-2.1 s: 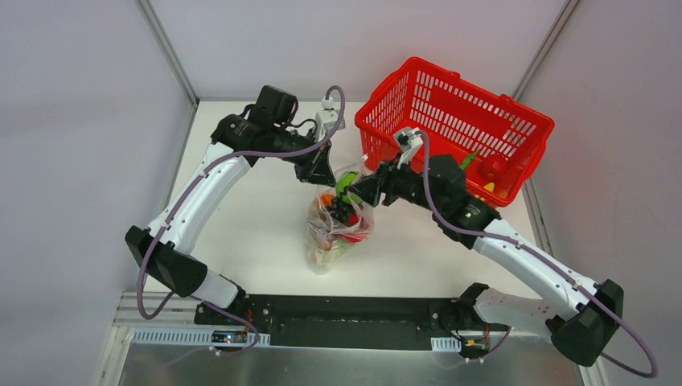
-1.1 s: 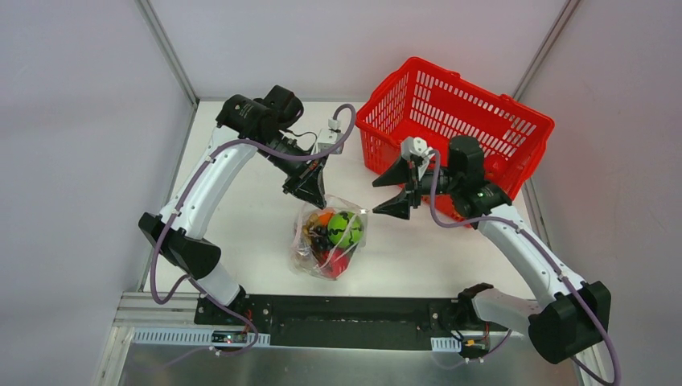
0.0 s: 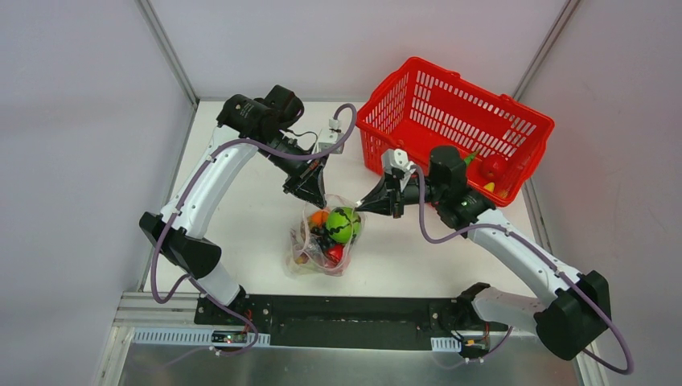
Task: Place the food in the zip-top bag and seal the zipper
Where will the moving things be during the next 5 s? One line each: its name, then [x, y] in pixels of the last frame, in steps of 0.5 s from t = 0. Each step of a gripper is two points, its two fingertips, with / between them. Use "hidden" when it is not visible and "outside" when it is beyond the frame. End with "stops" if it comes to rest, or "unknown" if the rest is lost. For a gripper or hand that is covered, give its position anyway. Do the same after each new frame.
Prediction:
clear zip-top bag of toy food: [325, 236] [332, 228] [347, 219] [347, 221] [349, 220] [350, 219] [352, 216] [349, 212] [345, 215] [341, 223] [342, 226]
robot's left gripper: [329, 204]/[329, 204] [328, 175]/[332, 195] [333, 151]/[345, 179] [359, 153]/[369, 179] [371, 174]/[373, 178] [368, 178]/[369, 180] [358, 182]/[358, 184] [341, 188]/[342, 190] [334, 191]/[335, 193] [340, 190]/[341, 192] [345, 195]/[346, 197]
robot's right gripper: [355, 207]/[355, 207] [361, 198]/[361, 198] [365, 185]/[365, 185] [364, 188]/[364, 188] [365, 185]/[365, 185] [366, 183]/[366, 183] [377, 175]/[377, 175] [386, 169]/[386, 169] [381, 179]/[391, 168] [381, 187]/[387, 163] [365, 193]/[365, 173]

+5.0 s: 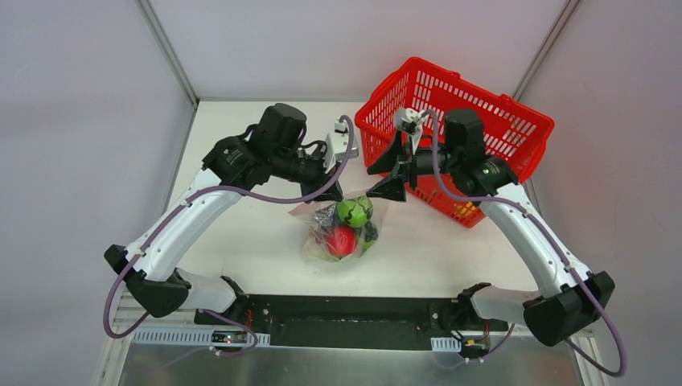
clear zip-top bag of toy food: [342, 226] [342, 227] [342, 227] [345, 223] [347, 220] [348, 213] [337, 181] [328, 190] [327, 221] [324, 230] [325, 229]
robot's left gripper: [345, 195]/[345, 197] [346, 194]/[347, 196] [343, 194]/[343, 196] [324, 195]/[325, 197] [307, 198]/[308, 200] [289, 186]/[302, 204] [253, 161]/[286, 176] [226, 162]/[265, 168] [232, 159]/[270, 165] [245, 164]/[280, 169] [246, 169]/[281, 172]
robot's right gripper: [366, 193]/[367, 172] [349, 202]/[348, 195] [349, 199]/[349, 199] [357, 194]/[357, 194] [358, 189]/[358, 189] [358, 184]/[358, 184] [339, 148]/[339, 148] [327, 170]/[327, 170] [332, 221]/[332, 212] [321, 228]/[326, 224] [323, 224]/[330, 218]

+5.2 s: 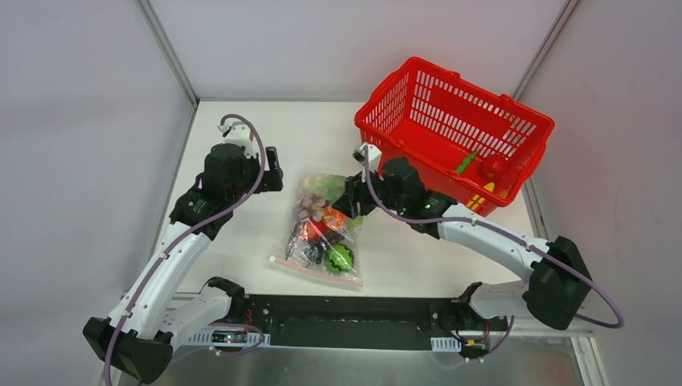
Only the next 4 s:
robot's left gripper: [247, 170]/[281, 171] [252, 172]/[284, 169] [251, 173]/[284, 169] [248, 174]/[280, 167] [223, 172]/[256, 160] [220, 173]/[254, 160] [216, 172]/[250, 160] stops
robot's right gripper: [333, 204]/[344, 196] [370, 165]/[389, 164] [357, 163]/[375, 160] [397, 129]/[427, 128] [444, 121]/[474, 132] [439, 130]/[465, 141] [435, 133]/[459, 144] stops

